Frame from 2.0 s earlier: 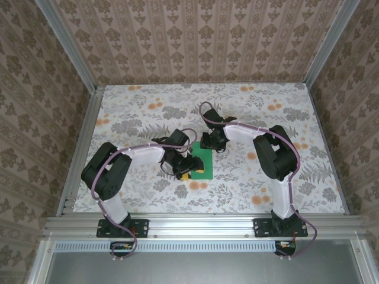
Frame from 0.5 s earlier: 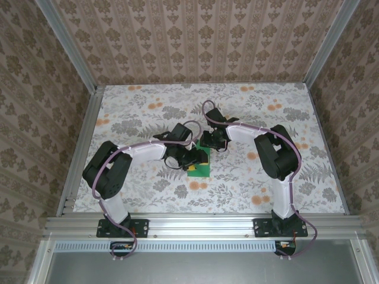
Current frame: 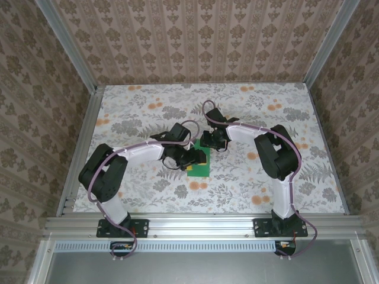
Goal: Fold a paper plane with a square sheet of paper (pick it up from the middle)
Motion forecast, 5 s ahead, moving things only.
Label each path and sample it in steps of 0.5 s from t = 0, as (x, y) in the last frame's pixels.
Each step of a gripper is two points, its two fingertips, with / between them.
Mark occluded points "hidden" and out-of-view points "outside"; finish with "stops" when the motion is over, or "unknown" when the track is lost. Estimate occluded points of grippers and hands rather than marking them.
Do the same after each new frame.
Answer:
robot's right gripper: (203, 145)/(209, 147) (203, 145)/(209, 147) (202, 145)/(208, 146) (202, 151)/(208, 153) (205, 163)/(210, 164) (203, 160)/(207, 161) (204, 161)/(205, 161) (206, 161)/(207, 161) stops

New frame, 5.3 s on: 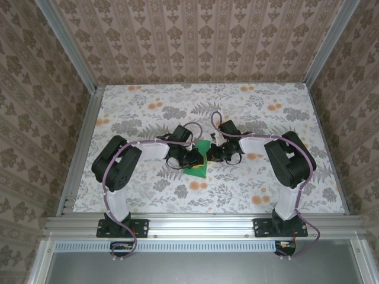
robot's right gripper: (207, 159)/(207, 159) (207, 159)/(207, 159) (207, 157)/(209, 158) (207, 156)/(208, 156) (206, 161)/(207, 161) (207, 161)/(208, 161) (207, 161)/(208, 161) (206, 158)/(208, 159) (201, 172)/(202, 172) (203, 176)/(204, 176) (201, 173)/(202, 173)

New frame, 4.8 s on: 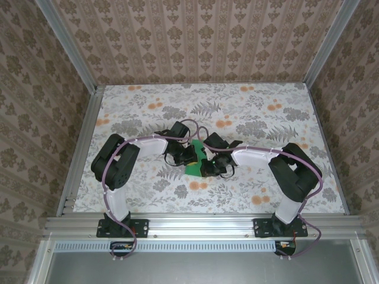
robot's right gripper: (203, 175)/(204, 175) (202, 174)/(203, 174) (202, 174)/(204, 174) (203, 175)/(204, 175) (204, 177)/(205, 177) (209, 182)/(210, 182) (202, 174)/(204, 174) (204, 175)/(205, 175) stops

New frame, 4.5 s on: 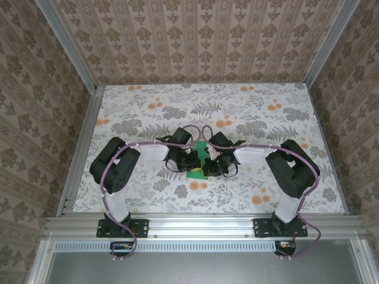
green folded paper: (199, 160) (199, 160) (199, 160) (199, 160) (199, 160) (199, 160) (199, 160) (201, 160) (201, 160) (201, 160) (195, 151)
robot's left gripper: (199, 168)/(199, 168) (194, 162)/(194, 162) (184, 154)/(184, 154) (191, 155)/(192, 155) (199, 164)/(199, 164) (197, 163)/(197, 163) (190, 157)/(190, 157) (181, 152)/(183, 151) (176, 154)/(182, 151) (178, 156)/(186, 152) (182, 153)/(190, 146)
robot's right gripper: (205, 176)/(205, 176) (205, 176)/(206, 176) (205, 176)/(206, 176) (205, 176)/(206, 176) (205, 176)/(206, 176) (205, 176)/(206, 176) (206, 176)/(206, 176) (206, 174)/(209, 174) (203, 160)/(212, 160) (203, 163)/(205, 163) (195, 148)/(196, 149)

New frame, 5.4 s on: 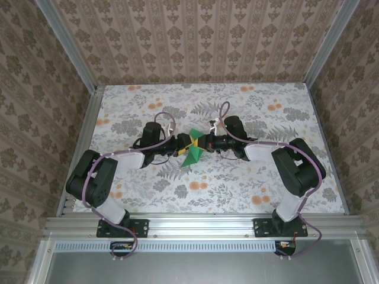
green folded paper: (194, 147) (195, 145) (195, 144) (183, 138) (172, 133) (170, 133) (178, 141) (181, 145) (181, 146) (181, 147) (184, 149)
robot's left gripper: (188, 147)/(193, 142) (190, 144)/(193, 141) (191, 143)/(192, 142) (188, 144)/(188, 144) (173, 130)/(174, 131) (171, 136)/(171, 137) (184, 146)/(188, 150) (189, 136)/(198, 137) (170, 147)/(173, 146) (173, 150)/(174, 149) (175, 154)/(177, 153)
robot's right gripper: (194, 145)/(194, 145) (197, 146)/(197, 146) (197, 145)/(198, 146) (206, 138)/(212, 141) (225, 135)/(238, 139) (242, 137)/(256, 142) (244, 139)/(257, 145) (236, 142)/(249, 148) (208, 153)/(220, 157) (192, 158)/(203, 162) (190, 162)/(200, 166)

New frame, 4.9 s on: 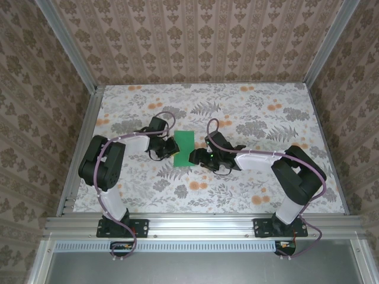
green folded paper: (184, 149) (183, 150) (185, 153) (187, 155) (189, 160) stops
robot's left gripper: (176, 153)/(177, 152) (175, 155)/(176, 154) (175, 155)/(176, 154) (177, 155)/(181, 152) (182, 153)/(185, 151) stops
robot's right gripper: (190, 160)/(201, 165) (188, 161)/(196, 165) (188, 162)/(191, 164) (195, 167)/(195, 167) (200, 173)/(201, 174) (201, 172)/(201, 172) (192, 165)/(193, 165) (186, 162)/(187, 162) (184, 162)/(185, 163) stops

